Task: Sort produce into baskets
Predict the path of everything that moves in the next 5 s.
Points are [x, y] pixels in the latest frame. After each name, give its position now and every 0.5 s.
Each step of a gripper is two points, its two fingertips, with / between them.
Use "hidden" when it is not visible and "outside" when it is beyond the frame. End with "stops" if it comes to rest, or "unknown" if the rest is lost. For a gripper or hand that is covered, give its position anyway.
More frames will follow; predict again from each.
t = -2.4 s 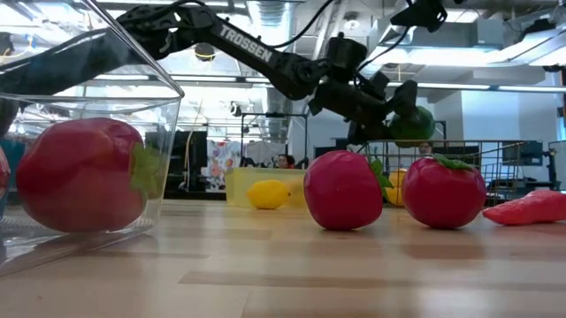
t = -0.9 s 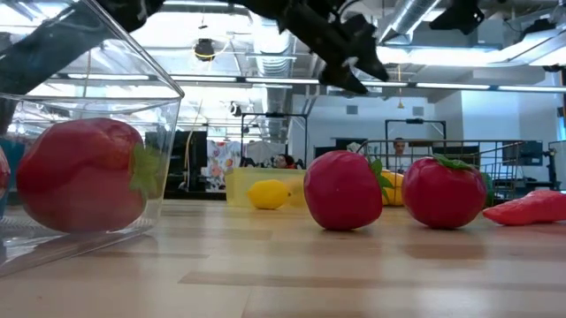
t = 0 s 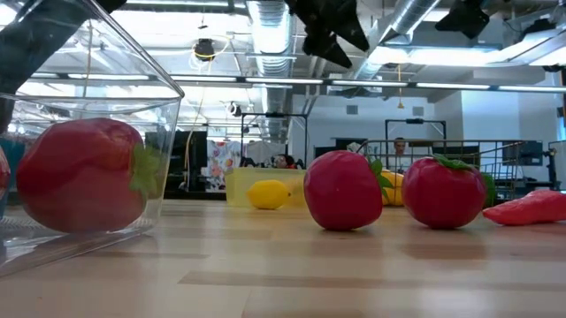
robot's left gripper: [350, 65]/[366, 50] [330, 47]/[341, 27] [291, 67]/[306, 49] [282, 76]/[298, 55] [282, 75]/[298, 54] [282, 75]/[299, 54] [282, 75]/[299, 54] [282, 75]/[299, 54] [283, 74]/[299, 53] [285, 71]/[300, 48] [285, 70]/[300, 47]
robot's right gripper: outside/[436, 31] [447, 5]/[425, 51] [504, 48]/[477, 89] outside/[543, 88] outside outside outside outside outside outside outside

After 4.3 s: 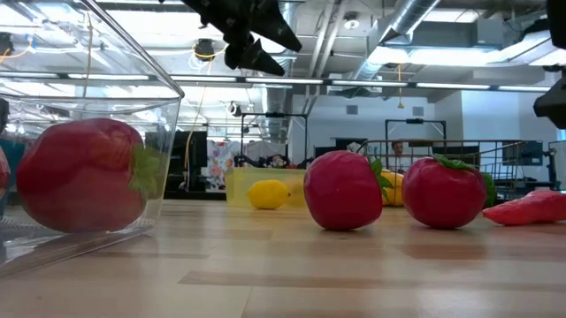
large yellow citrus fruit: hidden hidden [564, 159] [524, 142] [456, 113] [430, 132] [432, 160] hidden hidden hidden hidden
robot's left gripper: [284, 73]/[299, 51] [286, 70]/[300, 46] [285, 70]/[300, 47] [286, 68]/[301, 46] [290, 63]/[306, 38] stops
robot's right gripper: outside outside outside [561, 131]/[513, 128] [454, 105]/[446, 96] [420, 120]/[426, 115] [425, 156]/[428, 151] [426, 164]/[429, 158] [429, 164]/[430, 158] [434, 162]/[436, 150] [441, 154]/[442, 143]

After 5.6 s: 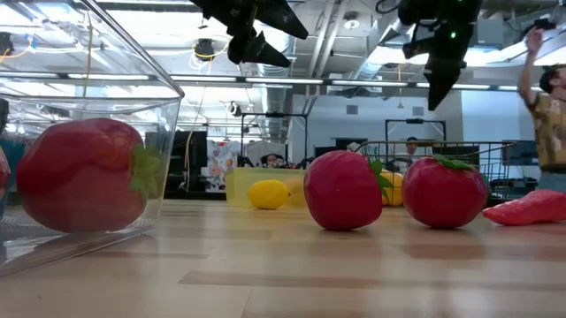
yellow lemon: [268, 194] [268, 194] [268, 194] [268, 194] [268, 194] [269, 194] [270, 194] [270, 194] [273, 195] [289, 170] [310, 134]
robot's left gripper: [290, 64]/[306, 38] [287, 67]/[304, 43] [278, 79]/[286, 65] [281, 127]/[286, 123] [277, 161]/[283, 167] [273, 182]/[278, 193] [270, 181]/[274, 194] [265, 188]/[269, 200] [271, 190]/[273, 196] [287, 171]/[291, 174] [304, 121]/[306, 122]
robot's right gripper: [430, 111]/[436, 104] [419, 98]/[420, 100] [412, 88]/[409, 93] [405, 82]/[402, 89] stops

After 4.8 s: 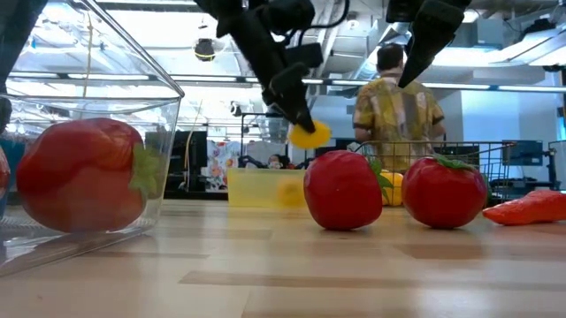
red chili pepper: [533, 208] [533, 208] [533, 208] [533, 208] [533, 208] [533, 208] [533, 208] [533, 208] [533, 208] [532, 205] [493, 159]
robot's left gripper: [306, 133]/[310, 133] [282, 131]/[286, 132] [270, 135]/[278, 136] [270, 134]/[279, 136] [275, 133]/[283, 135] [278, 132]/[285, 134] [278, 132]/[285, 134] [278, 132]/[285, 134] [279, 132]/[286, 134] [283, 129]/[291, 131] [324, 105]/[333, 95]
robot's right gripper: [403, 81]/[401, 88] [403, 81]/[401, 88] [403, 81]/[401, 88] [438, 70]/[423, 89] [509, 110]/[476, 123] [553, 173]/[511, 172] outside/[533, 198] outside/[532, 203] outside/[544, 216] outside/[548, 217] [540, 177]/[525, 178]

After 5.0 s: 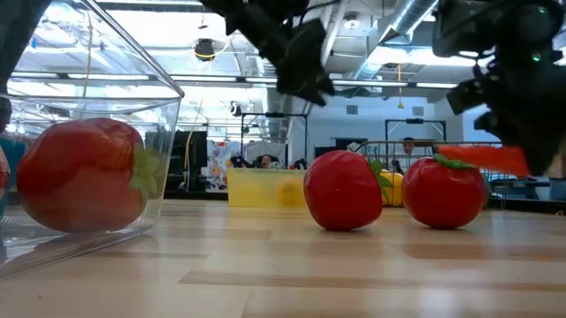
red chili pepper: [493, 159] [451, 133] [409, 107] [367, 80] [366, 81] [352, 83] [273, 77] [188, 62] hidden hidden hidden
robot's left gripper: [324, 105]/[333, 95] [354, 77]/[361, 60] [357, 73]/[364, 56] [357, 71]/[362, 61] [357, 69]/[359, 65] [352, 71]/[354, 67] [277, 69]/[276, 62] [139, 30]/[135, 19] outside outside outside
robot's right gripper: [540, 177]/[525, 178] [435, 137]/[434, 143] [386, 106]/[387, 117] [381, 103]/[383, 113] [380, 102]/[382, 113] [386, 105]/[387, 121] [386, 106]/[387, 122] [386, 106]/[387, 122] [386, 107]/[387, 122] [386, 107]/[387, 122] [394, 110]/[394, 126]

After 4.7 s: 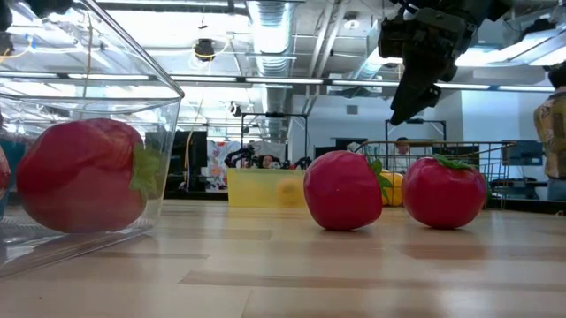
robot's left gripper: outside outside outside outside [67, 53]/[54, 36] [145, 51]/[138, 33] [158, 55]/[153, 39] stops
robot's right gripper: [391, 109]/[392, 124] [394, 110]/[395, 126] [396, 108]/[396, 125] [403, 102]/[400, 123] [420, 91]/[412, 117] [474, 80]/[445, 109] [475, 143]/[446, 158] [489, 151]/[459, 169] [499, 153]/[455, 178] [471, 142]/[428, 167] [449, 179]/[410, 189]

